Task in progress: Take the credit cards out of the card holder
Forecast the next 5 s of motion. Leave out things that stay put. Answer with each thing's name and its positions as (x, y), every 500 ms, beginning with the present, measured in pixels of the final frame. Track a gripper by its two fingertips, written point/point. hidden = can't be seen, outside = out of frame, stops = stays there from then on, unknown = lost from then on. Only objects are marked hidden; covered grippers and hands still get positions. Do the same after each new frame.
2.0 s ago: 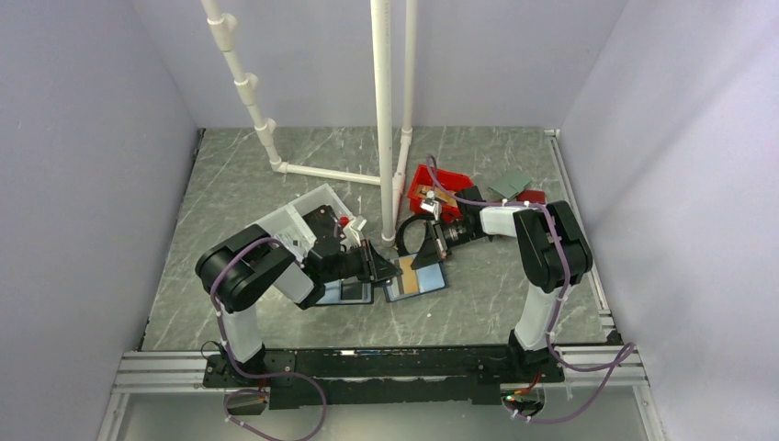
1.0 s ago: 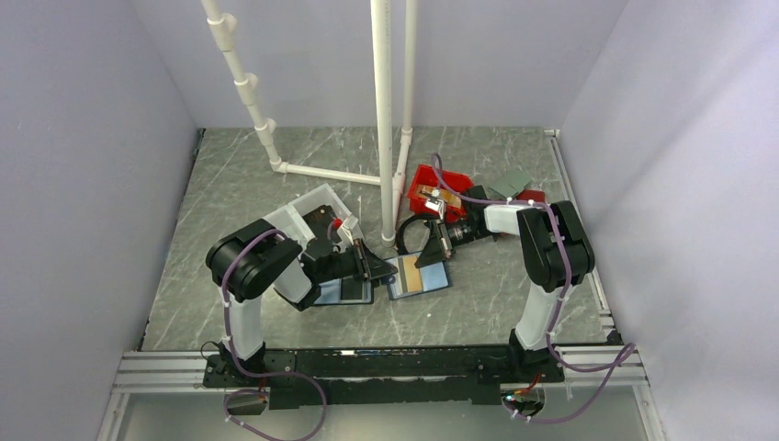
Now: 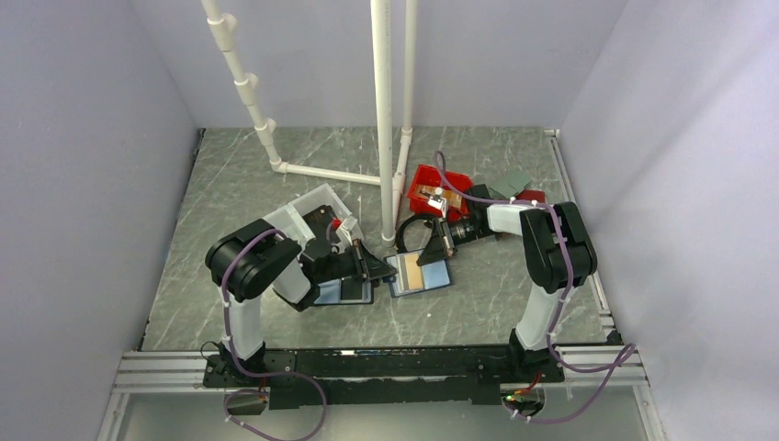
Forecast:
blue card holder: (419, 273) (419, 272) (415, 275) (414, 276) (414, 276) (413, 275) (409, 275) (406, 275) (402, 274) (398, 276) (395, 278)
robot's left gripper: (395, 270)/(395, 270) (385, 260)/(390, 260) (367, 266)/(381, 272) (376, 270)/(388, 275) (391, 275)/(391, 275) (385, 274)/(385, 274) (383, 273)/(383, 273) (376, 272)/(376, 272) (373, 273)/(373, 273) (370, 275)/(370, 275) (368, 277)/(368, 277)

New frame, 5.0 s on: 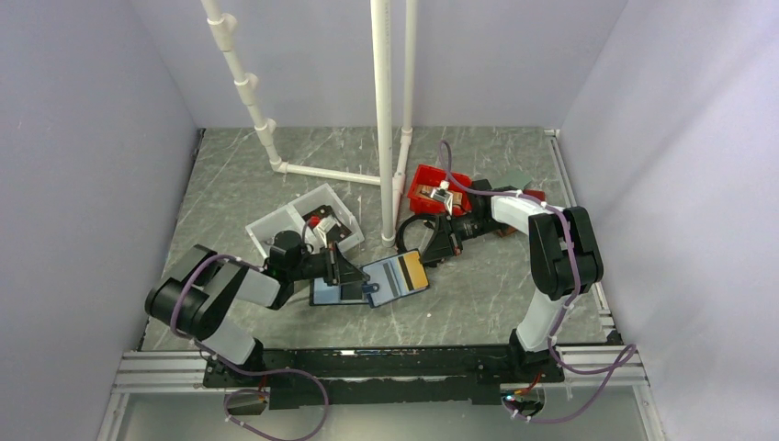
blue card holder: (394, 278) (411, 286) stops
orange credit card: (414, 270) (413, 272) (413, 272) (413, 273) (413, 273) (411, 274) (401, 280) (397, 275) (416, 291) (422, 298) (423, 285)
robot's left gripper: (368, 278)/(368, 278) (384, 281)/(386, 281) (363, 263)/(377, 267) (359, 267)/(374, 271) (384, 267)/(397, 271) (409, 269)/(409, 269) (398, 276)/(398, 276) (391, 274)/(391, 274) (414, 293)/(414, 293) (426, 305)/(426, 305) (423, 288)/(423, 288)
robot's right gripper: (420, 260)/(420, 260) (420, 260)/(420, 260) (420, 261)/(420, 261) (420, 262)/(420, 261) (420, 262)/(420, 262) (420, 262)/(420, 262) (428, 262)/(425, 249) (442, 251)/(446, 227) (440, 258)/(440, 237) (422, 268)/(419, 257) (417, 262)/(416, 256)

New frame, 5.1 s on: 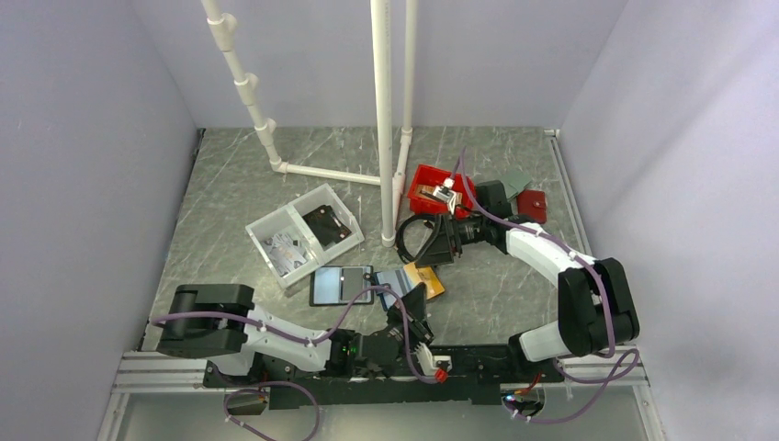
orange credit card: (424, 280) (424, 278) (435, 256) (462, 207) (455, 200) (448, 194) stops
robot's left gripper: (425, 285)/(425, 285) (426, 282)/(423, 289) (403, 266)/(412, 299) (359, 228)/(383, 258) (325, 218)/(352, 243) (320, 223)/(346, 249) stops
robot's right gripper: (415, 264)/(414, 259) (412, 263)/(412, 263) (422, 246)/(422, 246) (453, 190)/(453, 190) (453, 171)/(453, 171) (439, 186)/(439, 186) (434, 197)/(434, 197) (432, 201)/(432, 201) (433, 199)/(439, 192) (440, 180)/(453, 166) (447, 208)/(465, 184)

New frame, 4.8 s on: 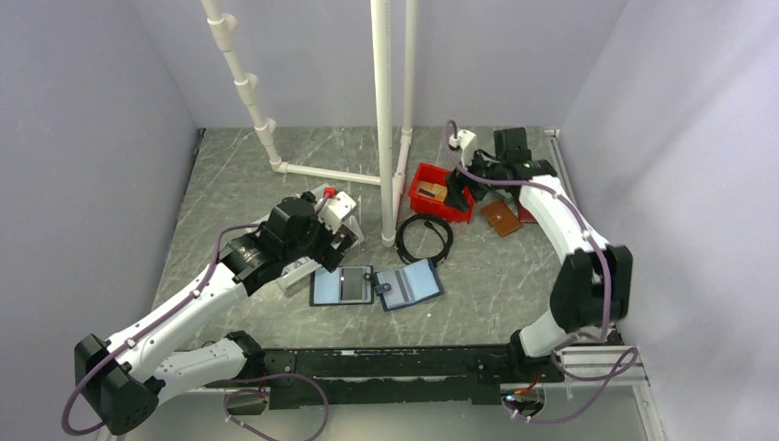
robot's left gripper: (318, 222)/(345, 248) (331, 238)/(359, 253) (340, 266)/(365, 267) (372, 293)/(389, 288) (389, 294)/(401, 290) (386, 296)/(398, 292) (384, 299)/(397, 295) (390, 295)/(400, 292) (401, 280)/(411, 278) (404, 281)/(409, 280) (412, 276)/(420, 275)
robot's right gripper: (444, 202)/(460, 182) (449, 221)/(466, 191) (447, 248)/(461, 221) (429, 270)/(436, 240) (426, 269)/(434, 252) (424, 268)/(426, 264) (418, 277)/(420, 274) (417, 282)/(419, 279) (416, 282)/(419, 278) (417, 277)/(422, 271) (417, 275)/(424, 268)

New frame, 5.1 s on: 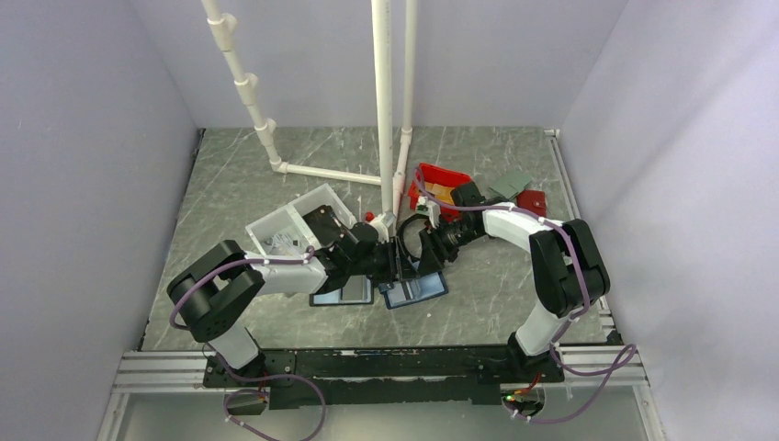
robot's left gripper: (412, 276)/(418, 275) (411, 277)/(415, 276) (411, 277)/(413, 277) (411, 277)/(413, 277) (410, 277)/(413, 276) (400, 279)/(404, 278) (388, 279)/(393, 278) (399, 277)/(402, 277) (409, 278)/(415, 277) (407, 277)/(414, 276) (396, 279)/(402, 278)

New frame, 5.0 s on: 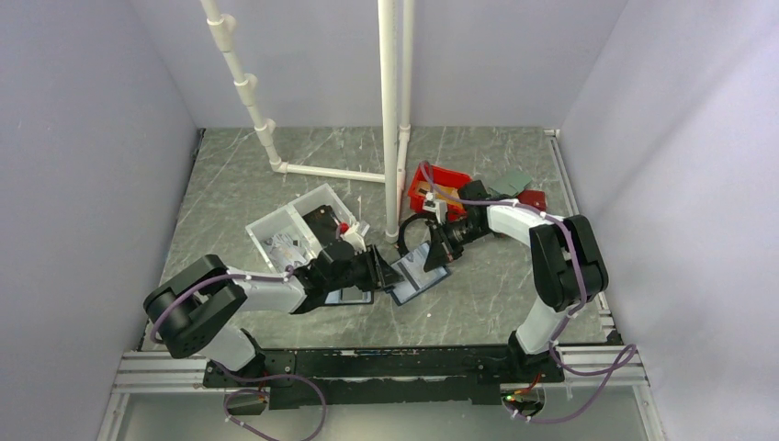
blue card holder: (416, 273) (411, 274) (409, 271) (406, 269) (402, 271) (397, 274) (417, 280) stops
silver credit card: (417, 270) (414, 274) (412, 271) (411, 269) (407, 271) (401, 272) (391, 280) (359, 269) (319, 260) (285, 254) (279, 249)
robot's left gripper: (396, 279)/(403, 277) (400, 272)/(409, 270) (403, 267)/(408, 266) (403, 264)/(403, 264) (398, 265)/(398, 265) (393, 269)/(393, 269) (384, 277)/(384, 277) (359, 267)/(359, 267) (311, 258)/(311, 258) (283, 249)/(283, 249) (280, 238)/(281, 238)
robot's right gripper: (424, 269)/(424, 269) (418, 270)/(418, 270) (417, 270)/(417, 270) (417, 268)/(417, 268) (417, 268)/(417, 268) (417, 270)/(417, 270) (420, 271)/(420, 271) (427, 268)/(428, 267) (432, 261)/(438, 255) stops

